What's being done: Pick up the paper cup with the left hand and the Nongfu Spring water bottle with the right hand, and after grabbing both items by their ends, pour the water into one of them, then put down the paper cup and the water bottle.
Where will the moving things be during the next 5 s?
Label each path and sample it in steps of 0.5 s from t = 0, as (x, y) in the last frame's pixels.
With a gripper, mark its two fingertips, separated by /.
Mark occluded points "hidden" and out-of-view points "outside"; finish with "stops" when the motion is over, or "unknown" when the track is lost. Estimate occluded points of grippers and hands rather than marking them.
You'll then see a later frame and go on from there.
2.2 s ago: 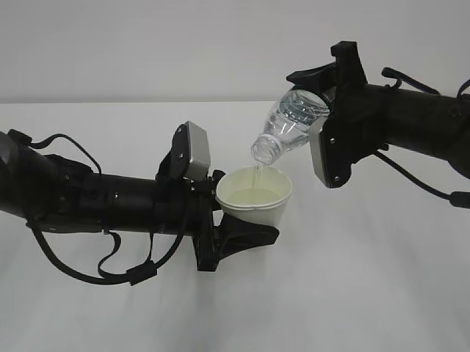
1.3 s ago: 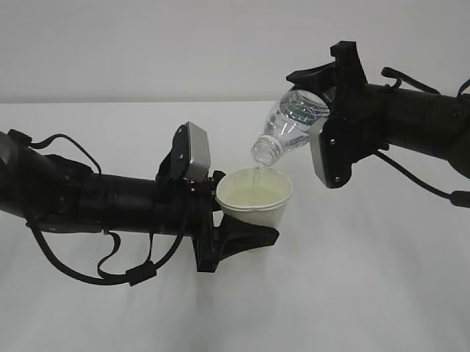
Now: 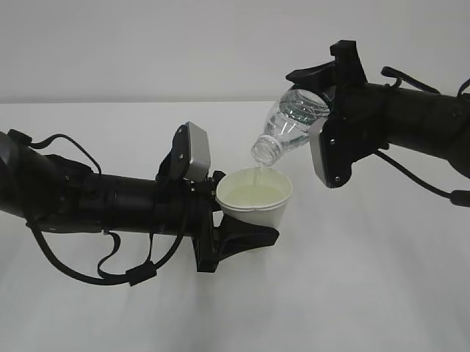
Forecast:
white paper cup: (254, 205) (254, 205) (254, 205) (254, 205) (254, 203) (253, 202) (253, 201) (253, 200) (252, 197) (251, 191) (250, 185)
clear water bottle with green label: (303, 118) (303, 117) (303, 117) (302, 117) (302, 118) (302, 118) (303, 104) (308, 87) (318, 68) (330, 53) (344, 43)
robot's left gripper: (266, 205)/(275, 233) (266, 205)/(275, 233) (266, 205)/(275, 233) (266, 205)/(275, 233) (266, 205)/(275, 233) (266, 202)/(275, 229) (265, 201)/(275, 228) (265, 201)/(275, 228) (265, 196)/(275, 222) (263, 189)/(275, 214) (261, 184)/(274, 206)
robot's right gripper: (298, 110)/(293, 79) (298, 109)/(293, 78) (298, 109)/(293, 78) (298, 109)/(292, 78) (298, 109)/(293, 77) (296, 114)/(293, 80) (290, 111)/(294, 75) (292, 99)/(303, 63) (300, 88)/(318, 54) (308, 79)/(331, 50) (317, 71)/(345, 47)

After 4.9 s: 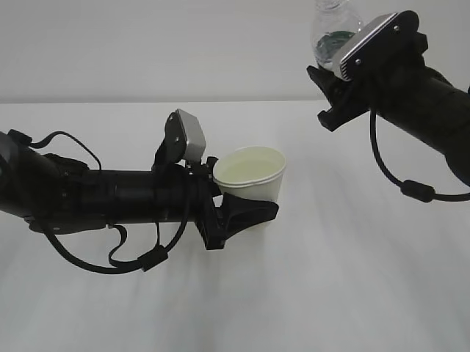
white paper cup: (250, 186) (248, 179) (246, 173) stops
clear water bottle with green label: (341, 44) (362, 40) (382, 42) (386, 54) (381, 80) (381, 104) (386, 127) (391, 139) (391, 143) stops
robot's left gripper: (262, 185)/(274, 208) (259, 178)/(273, 199) (257, 172)/(272, 191) stops
robot's right gripper: (315, 72)/(342, 48) (332, 63)/(362, 44) (352, 62)/(385, 50) (360, 74)/(393, 64) (354, 99)/(385, 90) (358, 122)/(389, 118) (360, 140)/(389, 136) (367, 146)/(396, 145) (365, 155)/(394, 154) (366, 151)/(395, 151) (361, 152)/(393, 150)

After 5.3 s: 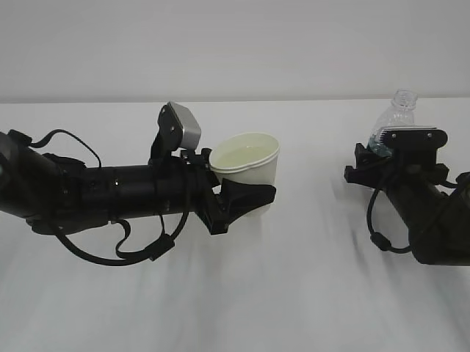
white paper cup: (246, 172) (246, 172) (246, 172) (242, 166) (224, 153) (186, 135) (155, 130) (132, 124) (105, 121) (86, 120) (80, 131)
robot's left gripper: (257, 172)/(272, 191) (257, 172)/(272, 191) (257, 172)/(272, 191) (254, 167)/(270, 184) (239, 154)/(257, 167) (195, 136)/(212, 146) (164, 132)/(182, 141) (139, 125)/(157, 133) (113, 123)/(132, 129) (91, 120)/(111, 125) (79, 120)/(100, 125)
robot's right gripper: (359, 151)/(393, 149) (361, 153)/(397, 151) (368, 158)/(406, 155) (380, 171)/(419, 165) (397, 175)/(439, 168) (399, 178)/(442, 170) (396, 178)/(439, 170) (395, 179)/(438, 170) (392, 179)/(434, 170) (391, 180)/(433, 170) (389, 180)/(430, 171)

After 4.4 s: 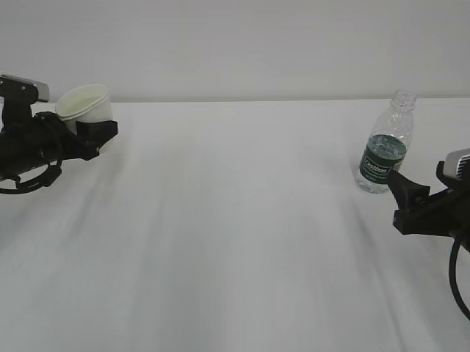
white paper cup: (87, 118) (81, 129) (75, 139) (71, 153) (71, 153) (71, 153) (71, 157) stops
robot's left gripper: (95, 120)/(114, 125) (81, 119)/(102, 124) (78, 140)/(99, 143) (74, 154)/(95, 156) (73, 153)/(95, 156) (69, 152)/(97, 155) (62, 156)/(92, 159) (58, 164)/(89, 166) (52, 160)/(84, 164) (40, 180)/(74, 183) (19, 146)/(56, 150)
robot's right gripper: (391, 180)/(433, 170) (389, 180)/(431, 171) (388, 181)/(429, 171) (387, 185)/(428, 175) (385, 187)/(426, 177) (384, 187)/(425, 177) (384, 187)/(425, 177) (384, 187)/(425, 177) (384, 187)/(425, 178) (395, 189)/(437, 179) (415, 166)/(461, 157)

